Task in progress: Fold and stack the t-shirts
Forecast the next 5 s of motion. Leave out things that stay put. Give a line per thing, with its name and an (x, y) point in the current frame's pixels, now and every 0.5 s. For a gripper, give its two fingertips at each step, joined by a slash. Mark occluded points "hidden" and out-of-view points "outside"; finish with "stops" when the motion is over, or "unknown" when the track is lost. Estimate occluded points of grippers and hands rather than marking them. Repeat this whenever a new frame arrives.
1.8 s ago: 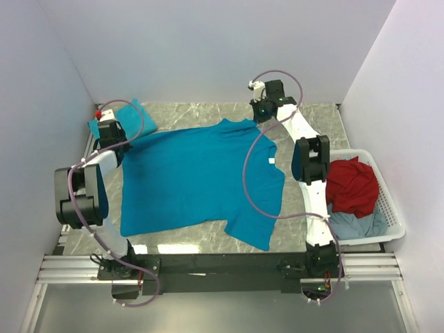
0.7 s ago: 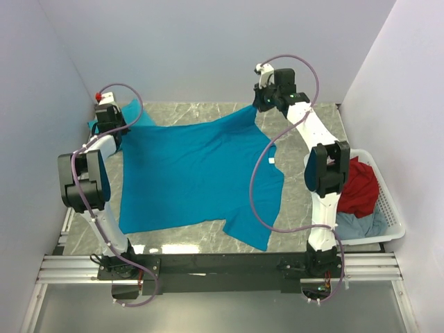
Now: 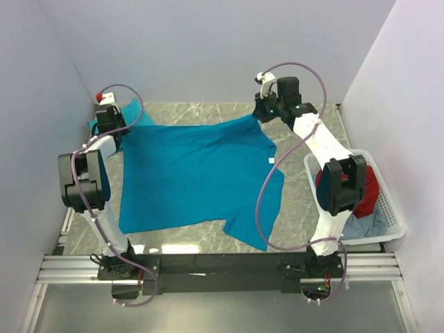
teal t-shirt with white tag: (201, 178) (201, 179) (201, 181) (201, 184) (202, 187) stops
robot's left gripper: (123, 126)/(123, 126) (121, 129)/(121, 129) (120, 133)/(120, 133) (120, 136)/(120, 136) (121, 143)/(121, 143) (122, 149)/(122, 149) (122, 150)/(122, 150) (122, 152)/(122, 152) (110, 163)/(128, 155) (110, 155)/(129, 148) (123, 157)/(142, 153)
robot's right gripper: (253, 115)/(253, 115) (251, 122)/(251, 122) (251, 124)/(251, 124) (251, 129)/(251, 129) (252, 132)/(252, 132) (254, 135)/(254, 135) (255, 135)/(255, 135) (256, 135)/(256, 135) (257, 138)/(257, 138) (256, 144)/(256, 144) (242, 163)/(242, 163)

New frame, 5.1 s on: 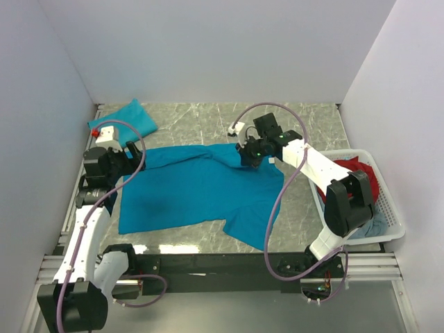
robot's left gripper: (124, 158)/(144, 155) (128, 159)/(148, 157) (129, 159)/(149, 157) (132, 160)/(152, 158) (133, 160)/(152, 159) (133, 160)/(152, 159) (133, 160)/(153, 159) (135, 160)/(153, 159) (154, 167)/(161, 165) stops
robot's right gripper: (242, 164)/(242, 164) (244, 189)/(246, 182) (229, 157)/(234, 151) (229, 161)/(234, 157) (228, 161)/(233, 158) (230, 160)/(230, 160) (231, 157)/(231, 157) (228, 170)/(228, 170) (229, 171)/(229, 171) (219, 166)/(219, 166) (214, 175)/(214, 175)

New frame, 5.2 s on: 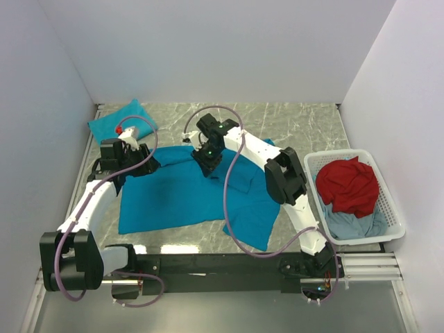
teal t-shirt with white tag: (202, 190) (202, 190) (202, 190) (202, 190) (203, 189) (208, 186) (214, 182) (217, 179) (217, 179) (218, 178) (220, 174)
robot's left gripper: (150, 166)/(160, 164) (141, 162)/(156, 160) (142, 162)/(156, 160) (142, 163)/(156, 161) (142, 163)/(156, 161) (142, 165)/(156, 162) (141, 166)/(151, 162) (135, 168)/(144, 164) (136, 165)/(140, 163) (135, 164)/(135, 164) (136, 161)/(137, 160)
robot's right gripper: (206, 176)/(208, 173) (241, 155)/(246, 153) (262, 142)/(267, 141) (264, 143)/(269, 143) (267, 143)/(267, 143) (272, 136)/(272, 136) (276, 127)/(276, 127) (276, 128)/(276, 128) (276, 128)/(276, 128) (277, 128)/(277, 128) (277, 124)/(277, 124)

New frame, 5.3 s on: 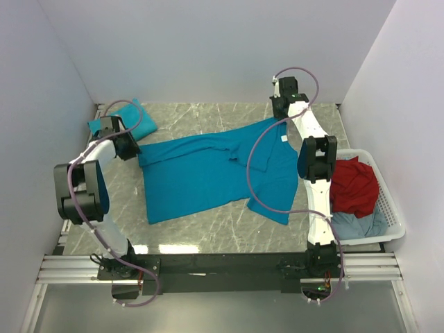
robot's left gripper: (136, 155)/(142, 151) (118, 133)/(138, 126) (160, 163)/(179, 166) (162, 170)/(182, 185) (165, 178)/(181, 198) (157, 173)/(176, 192) (153, 166)/(177, 172) (151, 163)/(175, 167) stops
robot's right gripper: (278, 118)/(278, 118) (274, 120)/(282, 119) (270, 166)/(272, 158) (276, 204)/(276, 195) (281, 220)/(280, 210) (279, 197)/(281, 189) (271, 126)/(275, 125) (274, 128)/(277, 128) stops

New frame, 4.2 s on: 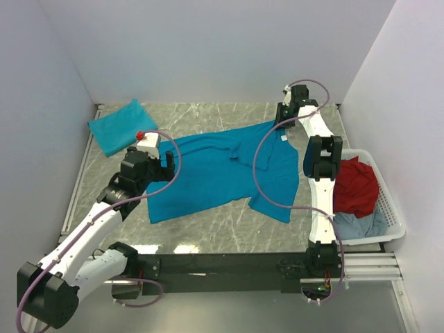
teal t-shirt with white tag: (221, 171) (221, 171) (222, 170) (224, 168) (228, 166) stops
robot's left gripper: (150, 161)/(174, 165) (150, 161)/(174, 165) (150, 161)/(174, 164) (150, 162)/(174, 165) (146, 164)/(157, 161) (158, 159)/(163, 157) (159, 157)/(162, 155) (158, 156)/(161, 154) (158, 155)/(166, 151) (137, 122)/(159, 118) (167, 163)/(183, 182)
robot's right gripper: (273, 128)/(276, 128) (275, 128)/(277, 128) (275, 126)/(275, 126) (279, 122)/(279, 122) (281, 120)/(281, 120) (280, 119)/(280, 119) (281, 117)/(281, 117) (285, 115)/(285, 115) (288, 107)/(290, 107) (282, 111)/(289, 110) (269, 189)/(269, 178)

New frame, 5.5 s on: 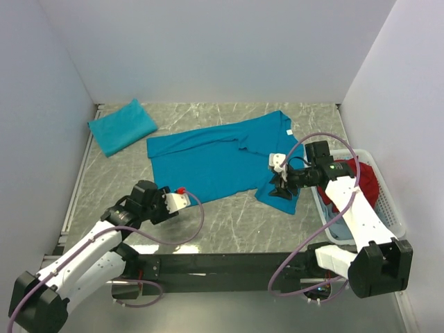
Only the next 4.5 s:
robot's left gripper: (163, 199)/(167, 211) (159, 208)/(163, 218) (162, 208)/(163, 211) (160, 210)/(160, 210) (153, 206)/(153, 206) (152, 203)/(152, 203) (152, 202)/(152, 202) (152, 201)/(152, 201) (153, 196)/(153, 196) (152, 197)/(152, 197)
robot's right gripper: (269, 194)/(269, 183) (269, 194)/(270, 184) (270, 195)/(271, 186) (274, 199)/(274, 189) (293, 219)/(289, 210) (290, 218)/(286, 211) (290, 218)/(288, 214) (283, 197)/(283, 197) (277, 176)/(277, 176) (280, 158)/(280, 158)

